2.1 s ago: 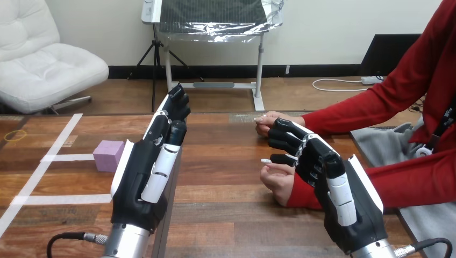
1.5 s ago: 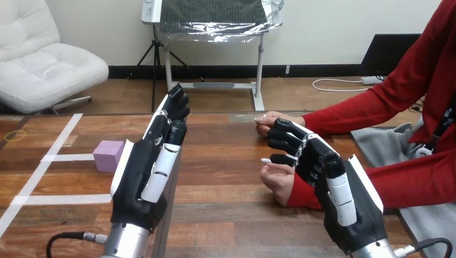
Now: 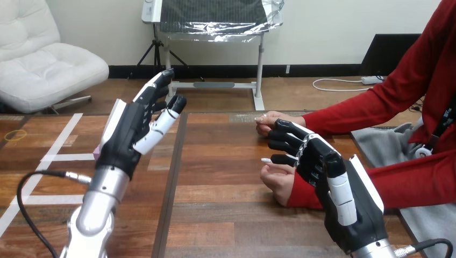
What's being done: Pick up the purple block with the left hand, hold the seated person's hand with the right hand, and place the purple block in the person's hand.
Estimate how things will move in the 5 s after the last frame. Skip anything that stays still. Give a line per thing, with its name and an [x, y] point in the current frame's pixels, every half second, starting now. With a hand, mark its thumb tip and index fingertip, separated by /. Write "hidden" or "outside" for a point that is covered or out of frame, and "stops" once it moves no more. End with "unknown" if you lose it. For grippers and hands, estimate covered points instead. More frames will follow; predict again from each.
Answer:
left robot hand: [182, 97]/[172, 71] [182, 97]/[166, 72] [181, 102]/[162, 76] [179, 104]/[158, 78] [174, 100]/[152, 76] [166, 96]/[144, 73] [159, 99]/[136, 78] [153, 110]/[128, 89] [150, 119]/[122, 99] [150, 124]/[122, 103] [152, 129]/[124, 108]

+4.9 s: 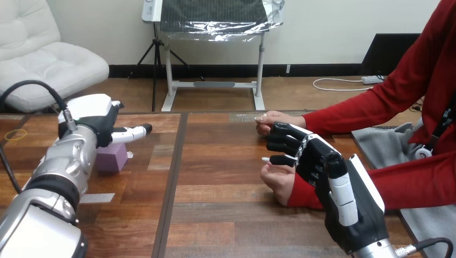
purple block: [110, 156] [110, 156] [110, 156] [110, 156] [110, 156] hidden hidden hidden [112, 164] [112, 169] [112, 177]
left robot hand: [151, 128]/[123, 106] [153, 135]/[125, 113] [157, 141]/[129, 120] [161, 148]/[135, 126] [165, 154]/[140, 132] [164, 165]/[140, 143] [164, 165]/[140, 145] [164, 164]/[138, 144] [162, 153]/[137, 142] [158, 149]/[136, 145] [153, 149]/[135, 150]
right robot hand: [336, 155]/[273, 125] [335, 155]/[272, 126] [334, 155]/[272, 126] [334, 156]/[271, 126] [334, 156]/[271, 126] [333, 156]/[271, 125] [334, 156]/[271, 125] [339, 155]/[274, 121] [341, 155]/[275, 121] [343, 154]/[279, 121] [347, 151]/[283, 120]

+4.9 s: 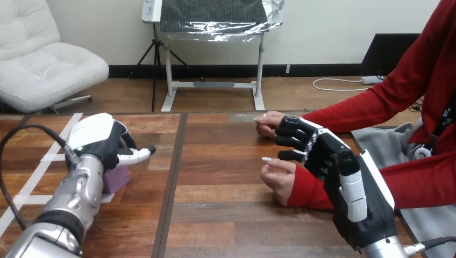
left robot hand: [155, 149]/[135, 150] [147, 151]/[131, 154] [149, 144]/[134, 147] [153, 135]/[137, 134] [157, 124]/[139, 115] [160, 115]/[140, 96] [163, 117]/[139, 89] [163, 129]/[137, 103] [164, 139]/[140, 113] [158, 148]/[135, 122] [152, 155]/[130, 129]

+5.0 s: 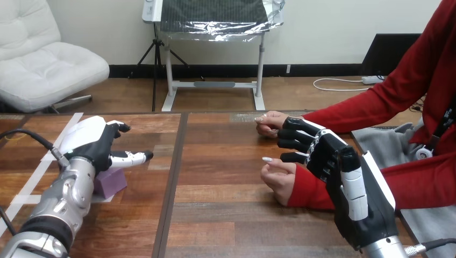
left robot hand: [152, 155]/[130, 129] [148, 162]/[124, 136] [143, 168]/[120, 140] [139, 173]/[116, 143] [135, 177]/[113, 145] [133, 181]/[110, 150] [130, 186]/[110, 158] [128, 189]/[111, 160] [126, 191]/[112, 161] [125, 192]/[115, 163] [125, 189]/[117, 163]

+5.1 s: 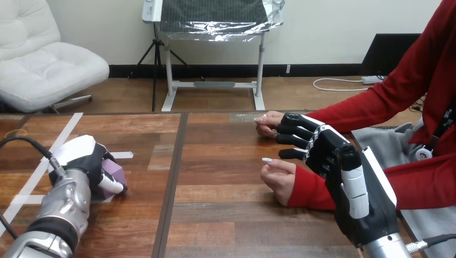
purple block: [110, 179] [115, 180] [115, 180] [116, 180] [118, 176] [124, 161] [132, 138] [139, 126] [142, 123] [145, 120] [147, 123]
left robot hand: [125, 188]/[117, 163] [138, 186]/[124, 163] [140, 184]/[126, 163] [139, 184]/[126, 164] [141, 180]/[128, 159] [149, 164]/[133, 143] [158, 140]/[138, 119] [166, 125]/[144, 104] [170, 122]/[147, 101] [173, 118]/[150, 98] [175, 120]/[151, 100]
right robot hand: [348, 145]/[283, 118] [348, 145]/[283, 118] [348, 145]/[283, 118] [348, 145]/[283, 118] [346, 146]/[283, 118] [335, 148]/[284, 121] [319, 150]/[287, 126] [305, 152]/[293, 124] [308, 147]/[304, 113] [311, 142]/[315, 101] [315, 146]/[320, 103]
person's left hand: [263, 160]/[263, 170] [263, 160]/[263, 170] [263, 160]/[263, 170] [263, 160]/[263, 171] [262, 161]/[263, 172] [262, 163]/[263, 173] [261, 167]/[262, 176] [260, 168]/[262, 177] stops

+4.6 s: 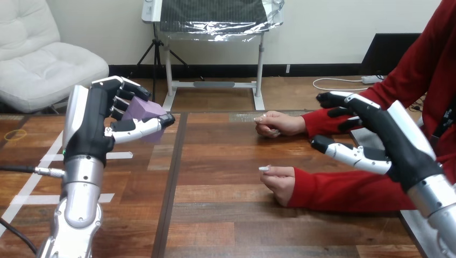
purple block: [146, 120] [147, 124] [149, 128] [152, 130] [155, 126] [162, 120] [164, 120] [167, 120] stops
left robot hand: [174, 118]/[150, 97] [175, 121]/[151, 101] [176, 125]/[152, 105] [178, 127]/[155, 109] [181, 123]/[159, 105] [187, 117]/[164, 99] [190, 117]/[167, 99] [193, 116]/[170, 99] stops
right robot hand: [312, 141]/[317, 98] [316, 147]/[321, 105] [320, 153]/[325, 111] [320, 167]/[323, 123] [322, 176]/[324, 131] [318, 187]/[319, 139] [319, 196]/[317, 144] [320, 206]/[314, 150] [322, 210]/[311, 151] [323, 219]/[309, 161] [318, 222]/[307, 169]

